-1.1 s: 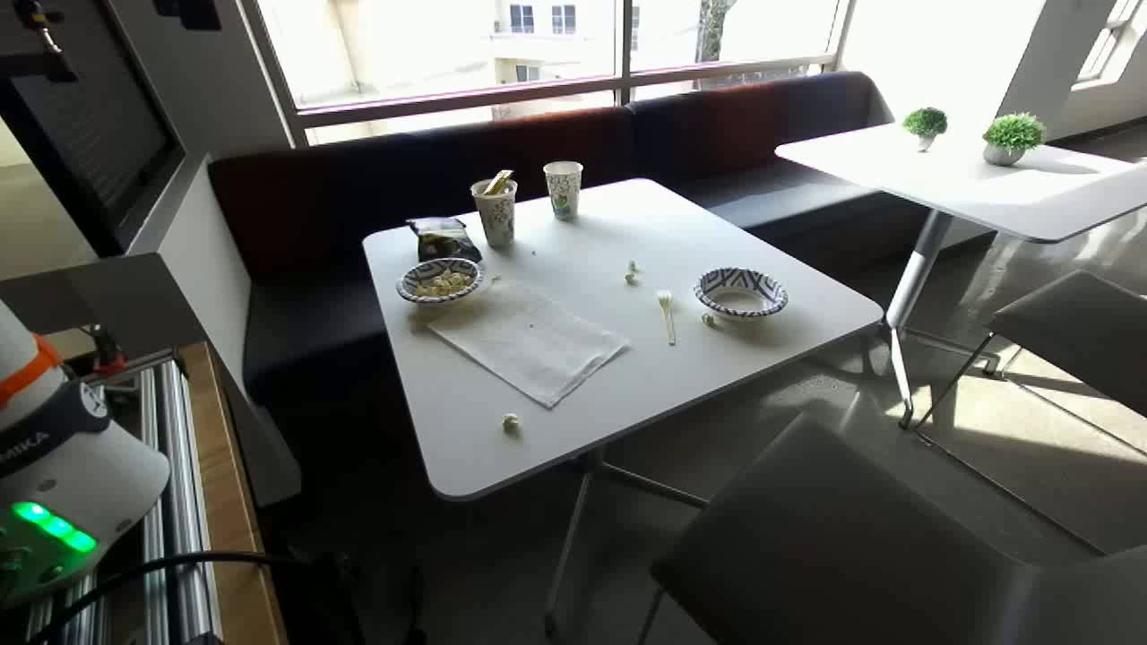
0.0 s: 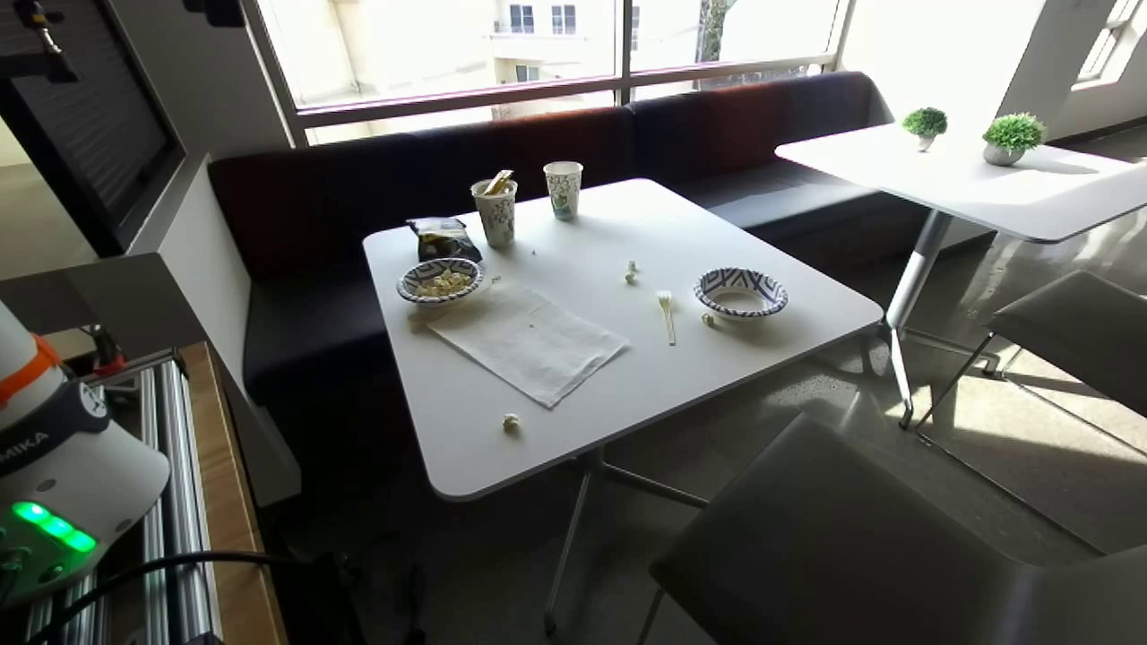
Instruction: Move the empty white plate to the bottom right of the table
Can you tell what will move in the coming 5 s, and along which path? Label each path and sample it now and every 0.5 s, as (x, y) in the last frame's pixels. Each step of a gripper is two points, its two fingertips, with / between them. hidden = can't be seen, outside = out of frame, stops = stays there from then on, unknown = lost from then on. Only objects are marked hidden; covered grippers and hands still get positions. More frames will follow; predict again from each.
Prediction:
empty white patterned paper plate: (740, 292) (740, 292) (740, 292) (740, 292) (740, 292) (740, 292) (740, 292) (740, 292) (740, 292) (733, 274) (725, 253)
gripper: (233, 30)/(209, 18) (409, 68)/(394, 41) (595, 128)/(587, 86) (693, 184)/(699, 138) (716, 210)/(724, 165) (722, 214)/(728, 170) (732, 271)/(733, 231) (732, 308)/(731, 271) (732, 330)/(732, 296) (739, 326)/(739, 313) (738, 297)/(738, 295)

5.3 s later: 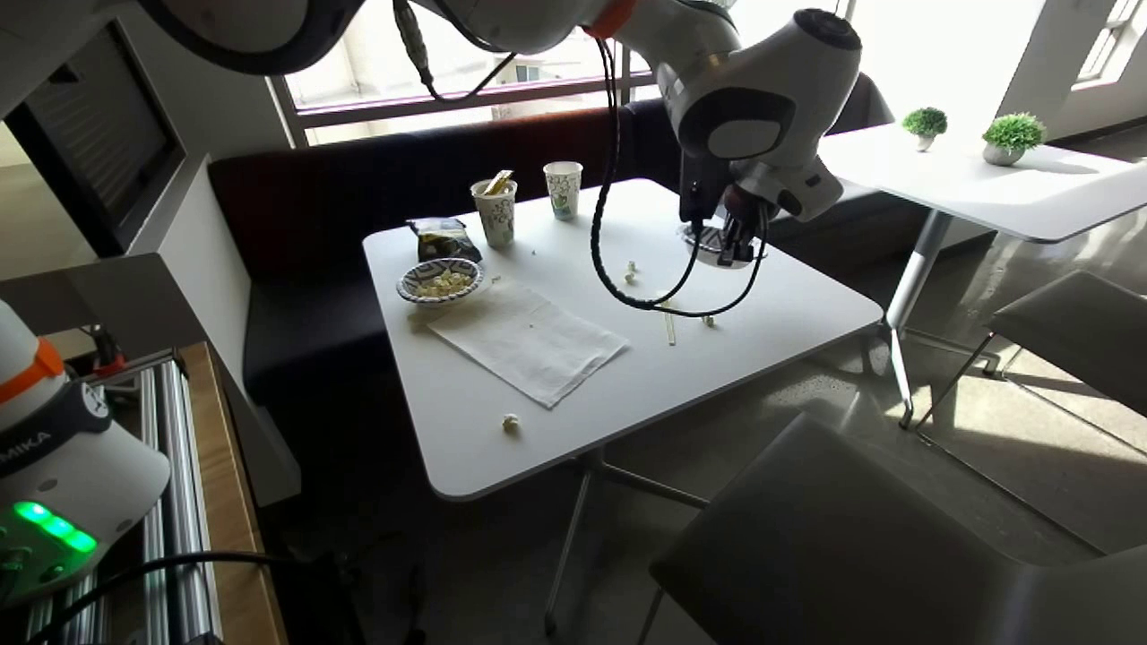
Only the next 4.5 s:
empty white patterned paper plate: (720, 242) (653, 258) (621, 261) (562, 282) (497, 301) (468, 317) (490, 333) (501, 338) stops
gripper: (725, 266)/(725, 264) (662, 287)/(662, 284) (643, 289)/(642, 286) (587, 312)/(586, 310) (522, 337)/(520, 335) (498, 344)/(496, 343) (531, 356)/(529, 354) (537, 365)/(525, 352) (548, 368)/(524, 322) (524, 349)/(514, 293)

